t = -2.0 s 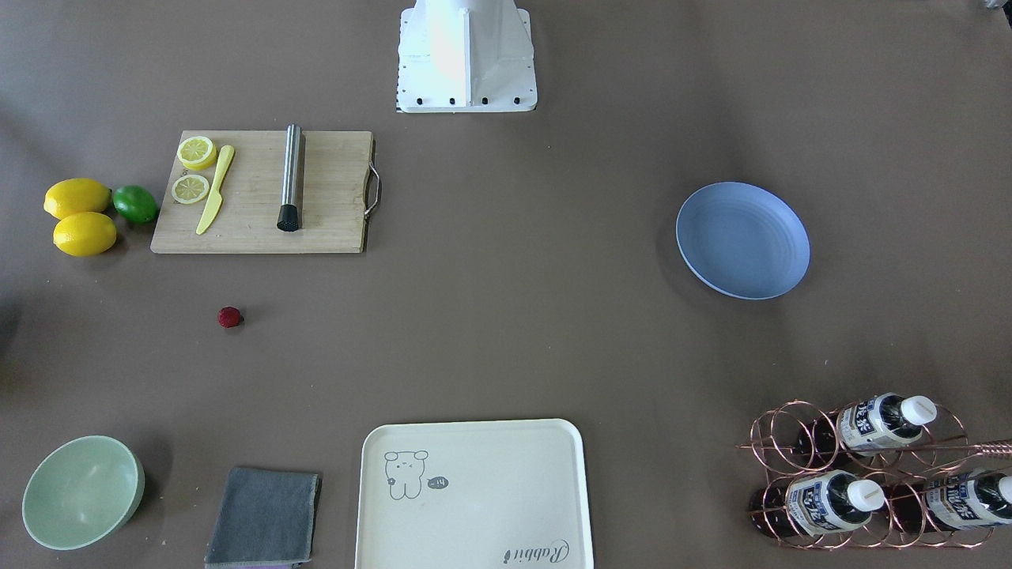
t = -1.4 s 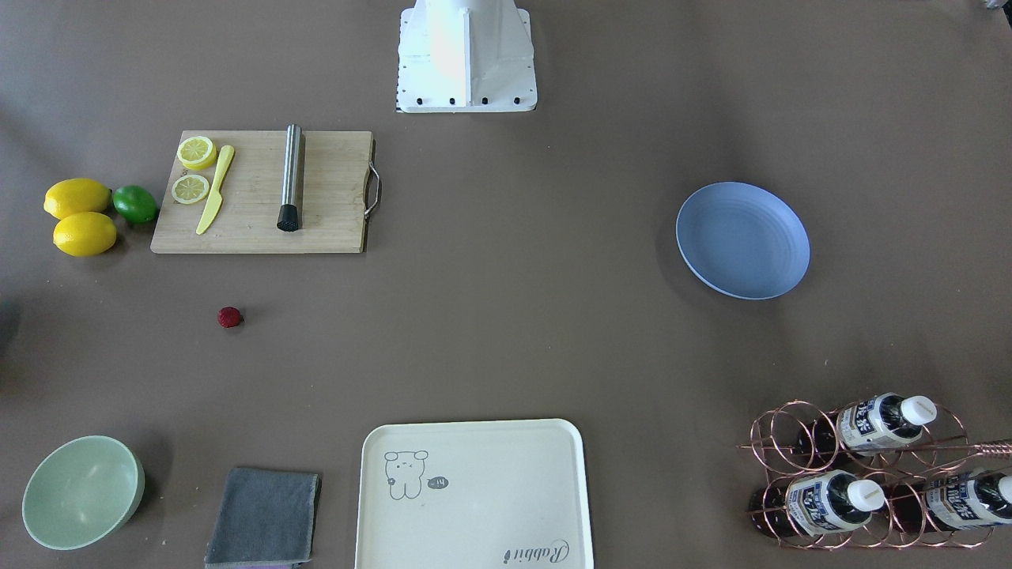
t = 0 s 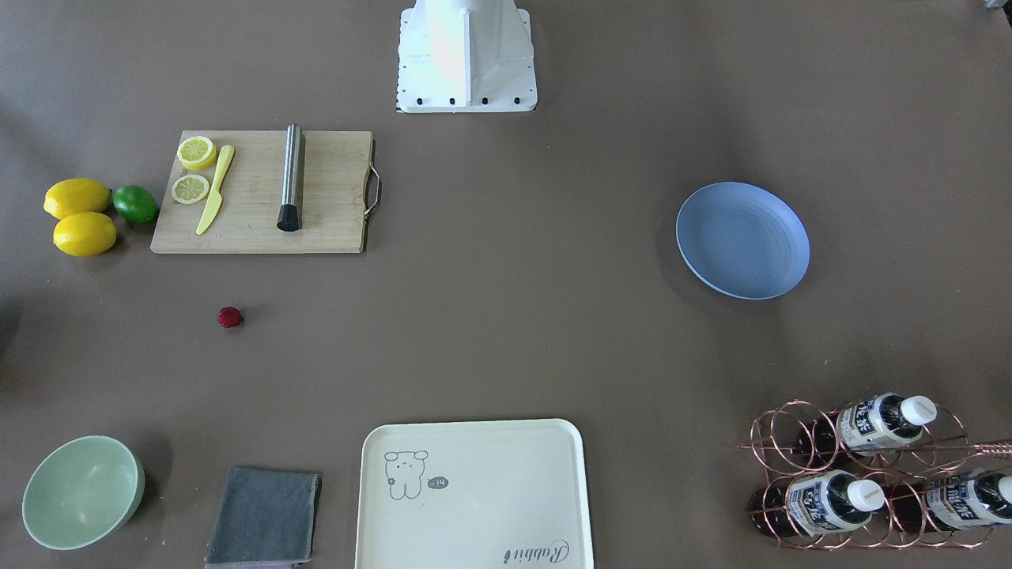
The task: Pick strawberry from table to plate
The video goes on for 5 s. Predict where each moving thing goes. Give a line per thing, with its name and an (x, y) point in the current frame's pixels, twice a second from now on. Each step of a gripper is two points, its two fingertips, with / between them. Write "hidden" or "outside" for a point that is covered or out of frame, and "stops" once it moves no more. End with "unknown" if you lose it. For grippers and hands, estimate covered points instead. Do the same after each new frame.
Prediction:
blue plate: (743, 240) (743, 240) (743, 240) (743, 240) (743, 240) (743, 240) (743, 240) (723, 246) (697, 253) (671, 261) (550, 292)
robot's left gripper: outside outside outside outside/(993, 261) (944, 299)/(888, 273) (854, 280)/(807, 263) (821, 268)/(779, 254) (804, 265)/(778, 254) (785, 261)/(783, 261) (732, 278)/(731, 277) (613, 305)/(611, 304)

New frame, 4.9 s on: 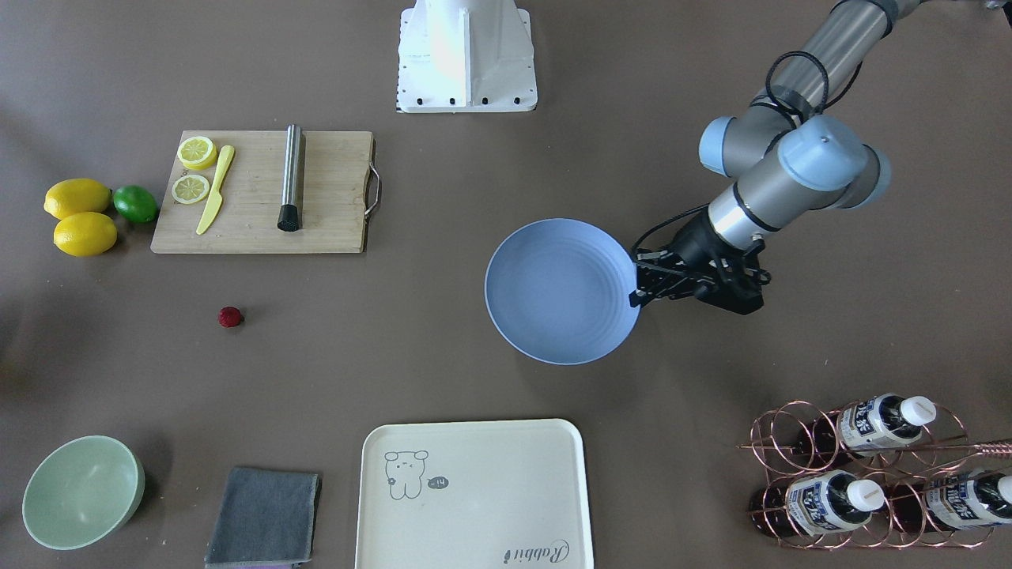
blue plate: (563, 291) (478, 296) (470, 296) stops
robot's left gripper: (631, 304)/(629, 303) (546, 307)/(544, 306) (534, 306)/(532, 306) (538, 305)/(522, 301) (636, 328)/(582, 313) (827, 350)/(766, 328) outside/(976, 306) outside outside outside outside
robot's right gripper: outside outside outside outside outside (71, 319)/(6, 311) (167, 321)/(106, 312) (244, 305)/(184, 299) (254, 300)/(194, 301) (252, 321)/(193, 323) (256, 321)/(200, 323)

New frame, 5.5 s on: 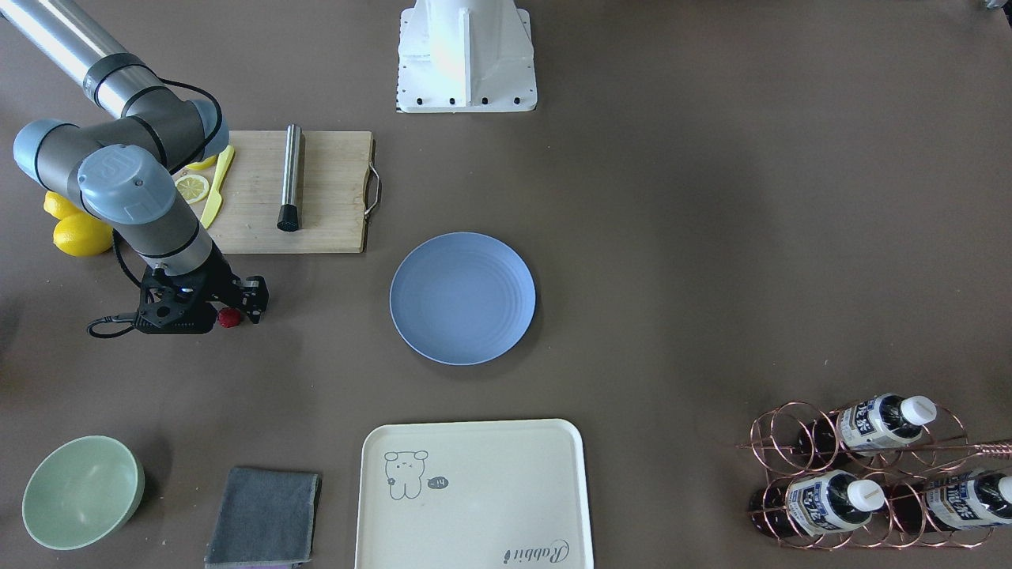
red strawberry: (229, 318) (261, 313) (315, 306) (417, 292) (448, 293) (466, 294) hidden hidden hidden (470, 297) (470, 297)
robot's right gripper: (259, 318)/(215, 318) (263, 315)/(243, 315) (323, 310)/(304, 308) (428, 298)/(410, 294) (481, 296)/(463, 291) (478, 300)/(460, 297) (478, 301)/(458, 297) (488, 309)/(432, 299) (374, 365)/(312, 355) (148, 387)/(70, 387) outside

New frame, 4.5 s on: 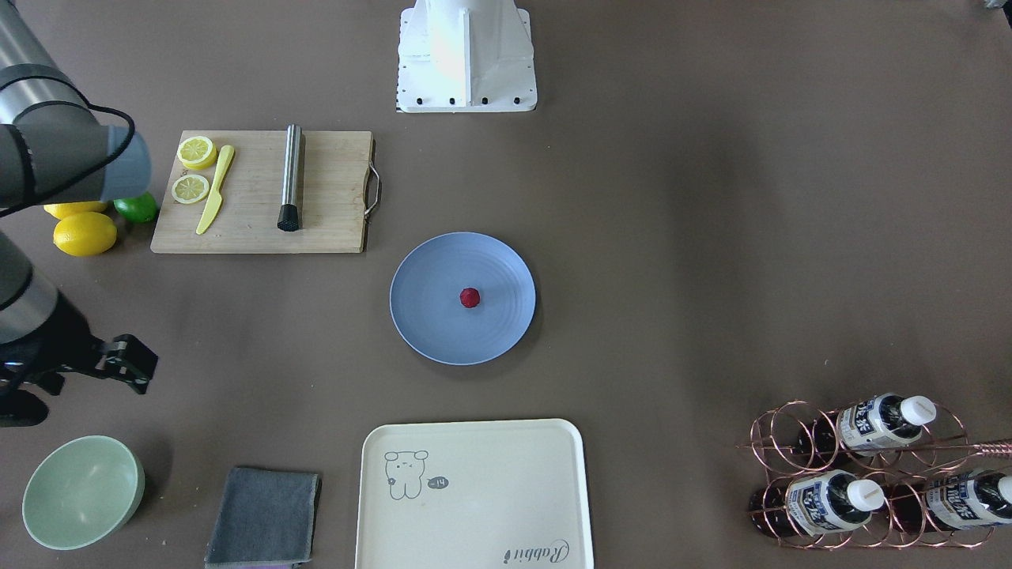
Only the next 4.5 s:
robot's right gripper: (143, 386)/(65, 387) outside outside outside stops

